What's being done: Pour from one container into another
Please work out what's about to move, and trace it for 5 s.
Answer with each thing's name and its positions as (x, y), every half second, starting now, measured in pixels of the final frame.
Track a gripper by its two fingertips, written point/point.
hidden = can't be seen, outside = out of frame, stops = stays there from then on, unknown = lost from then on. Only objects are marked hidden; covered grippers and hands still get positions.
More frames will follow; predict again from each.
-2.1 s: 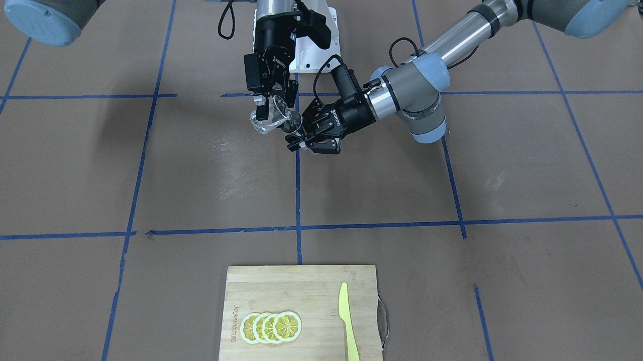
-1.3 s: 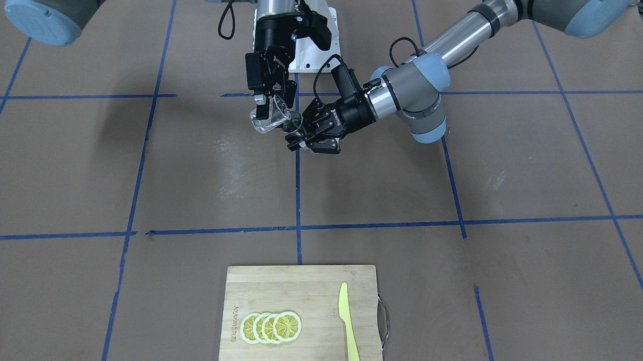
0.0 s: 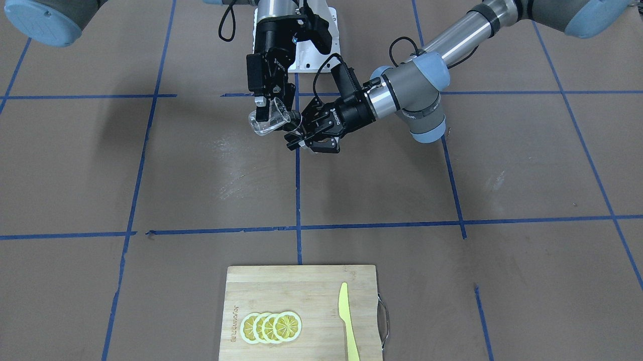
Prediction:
clear glass measuring cup: (269, 118) (271, 119) (272, 119) (272, 115) (269, 106) (266, 97) (257, 97) (244, 102) (230, 106) (199, 121) (164, 137)
robot's right gripper: (276, 135)/(264, 128) (279, 137)/(267, 130) (279, 137)/(267, 130) (279, 134)/(267, 126) (277, 125)/(263, 117) (276, 114)/(260, 107) (273, 111)/(253, 107) (270, 117)/(246, 117) (250, 121)/(223, 124) (216, 132)/(190, 135) (181, 151)/(157, 153)

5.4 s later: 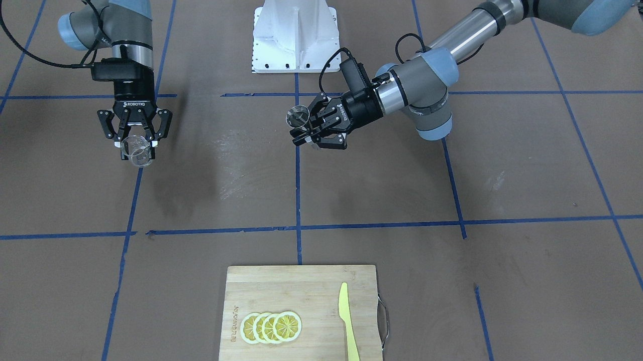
steel double-cone jigger: (303, 125) (306, 124) (309, 123) (319, 120) (381, 118) (450, 118) (520, 120) (547, 121) (533, 121) (519, 120) (511, 123)
robot's left gripper: (294, 143)/(292, 136) (294, 142)/(292, 135) (299, 141)/(297, 134) (305, 138)/(303, 130) (358, 142)/(353, 135) (430, 142)/(423, 136) (517, 149)/(508, 145) (566, 144)/(557, 143) (547, 137)/(538, 136) (520, 142)/(512, 141) (510, 147)/(503, 147)
robot's right gripper: (151, 162)/(128, 163) (135, 172)/(112, 172) (140, 166)/(117, 166) (145, 157)/(122, 159) stops

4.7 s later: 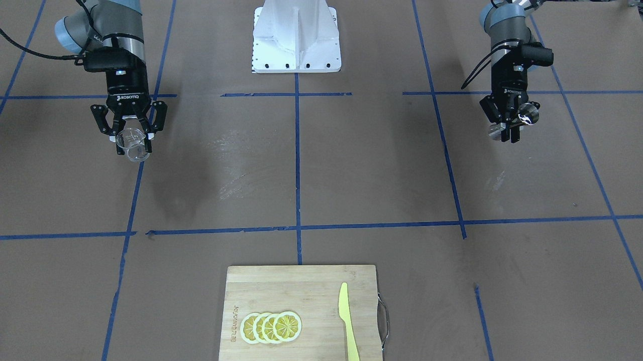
steel double-cone jigger: (514, 120) (509, 124) (504, 127) (492, 128) (478, 128) (473, 129) (471, 130) (470, 131) (473, 130) stops
robot's left gripper: (516, 143)/(508, 142) (507, 150)/(499, 149) (506, 150)/(498, 150) (496, 149)/(488, 149) (478, 149)/(470, 148) (473, 150)/(466, 149) (470, 151)/(462, 150) (468, 151)/(461, 150) (473, 150)/(466, 150) (482, 148)/(474, 148) (482, 148)/(473, 148)

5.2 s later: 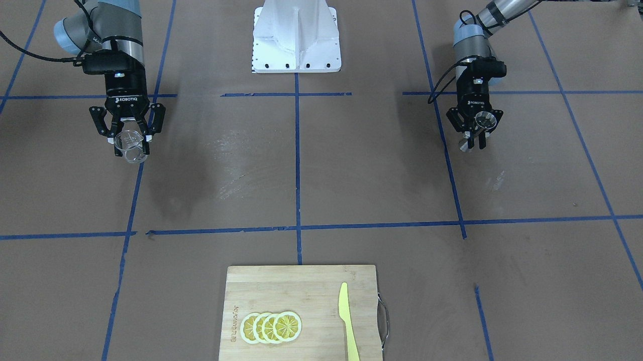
steel double-cone jigger: (478, 129) (476, 131) (474, 133) (473, 134) (471, 136) (470, 137) stops
robot's left gripper: (482, 149)/(472, 148) (482, 149)/(471, 148) (481, 149)/(470, 148) (480, 149)/(467, 148) (481, 150)/(467, 149) (480, 150)/(465, 149) (482, 150)/(463, 148) (487, 148)/(460, 146) (495, 142)/(459, 140) (509, 129)/(471, 125) (546, 123)/(502, 115)

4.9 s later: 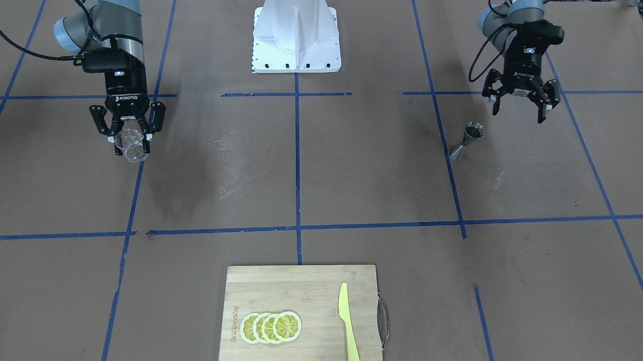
robot's left gripper: (539, 122)/(497, 115) (591, 140)/(542, 128) outside/(625, 173) outside outside outside stops

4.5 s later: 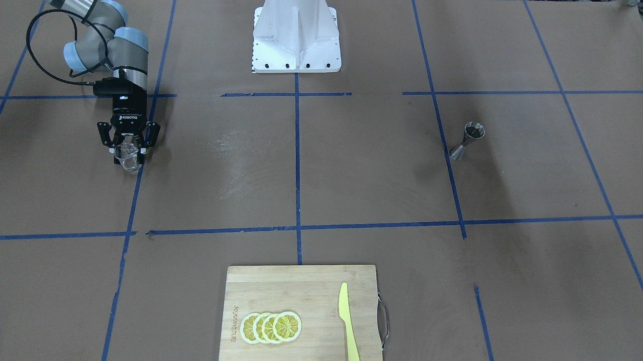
robot's right gripper: (138, 166)/(119, 166) (140, 165)/(120, 165) (141, 164)/(122, 165) (145, 163)/(121, 164) (152, 160)/(116, 160) (150, 158)/(113, 158) (151, 152)/(111, 152) (126, 178)/(82, 179) (49, 212)/outside outside outside

